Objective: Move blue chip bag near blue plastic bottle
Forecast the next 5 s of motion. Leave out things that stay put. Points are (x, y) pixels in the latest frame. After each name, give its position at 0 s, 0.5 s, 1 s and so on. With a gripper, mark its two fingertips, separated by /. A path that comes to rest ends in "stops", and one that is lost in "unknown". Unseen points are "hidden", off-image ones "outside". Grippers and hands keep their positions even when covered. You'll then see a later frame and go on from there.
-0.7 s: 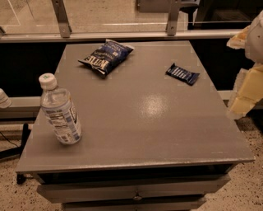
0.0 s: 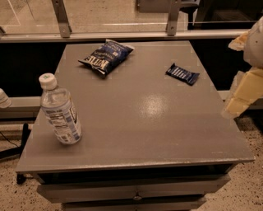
robot gripper: (225, 115)/(229, 45) (208, 100)/(225, 43) (194, 87)/(218, 40) (172, 80)/(195, 40) (154, 77)/(177, 42) (138, 77)/(160, 44) (119, 77)/(139, 42) (99, 76)/(117, 39) (91, 77)/(108, 38) (92, 77)/(107, 40) (95, 74)/(108, 41)

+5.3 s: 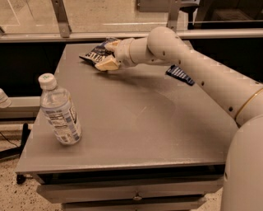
blue chip bag: (106, 54) (107, 52) (108, 52) (107, 54) (106, 57) (106, 66) (107, 75) (107, 86) (107, 97) (107, 102) (107, 105)
robot gripper: (97, 66)/(106, 46) (100, 60)/(102, 53) (101, 59)/(102, 56) (102, 61)/(103, 57) (102, 63)/(103, 59) (104, 73)/(105, 69) (107, 83)/(108, 79) (108, 94)/(109, 90) (107, 107)/(108, 103) (102, 113)/(103, 109) (104, 121)/(108, 104)

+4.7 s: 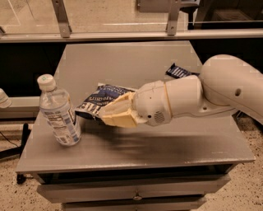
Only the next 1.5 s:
blue chip bag: (106, 104) (107, 106) (107, 109) (108, 110)
robot gripper: (100, 115)/(101, 111) (106, 125)/(111, 100) (111, 134)/(120, 89) (114, 140)/(127, 82)

